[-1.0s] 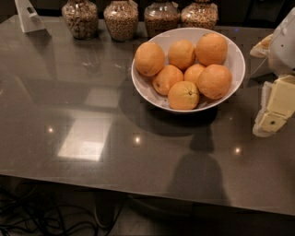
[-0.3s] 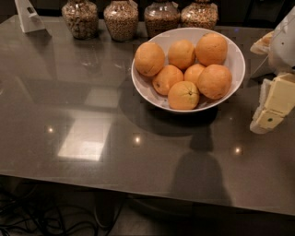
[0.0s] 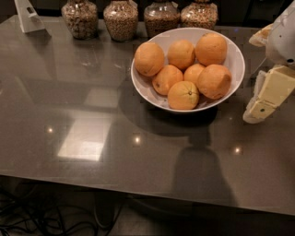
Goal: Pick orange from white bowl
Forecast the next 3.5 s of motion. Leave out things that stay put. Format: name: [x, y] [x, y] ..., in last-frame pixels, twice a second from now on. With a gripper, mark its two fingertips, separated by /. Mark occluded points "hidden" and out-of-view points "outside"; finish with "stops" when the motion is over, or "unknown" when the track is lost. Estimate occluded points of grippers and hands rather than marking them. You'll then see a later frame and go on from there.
robot gripper: [248, 120]/[250, 41] [232, 102]/[245, 31] [215, 93]/[233, 35] [208, 93]/[223, 50] [205, 97]/[219, 59] [203, 98]/[216, 65] [202, 98]/[212, 71] [206, 95]/[216, 67]

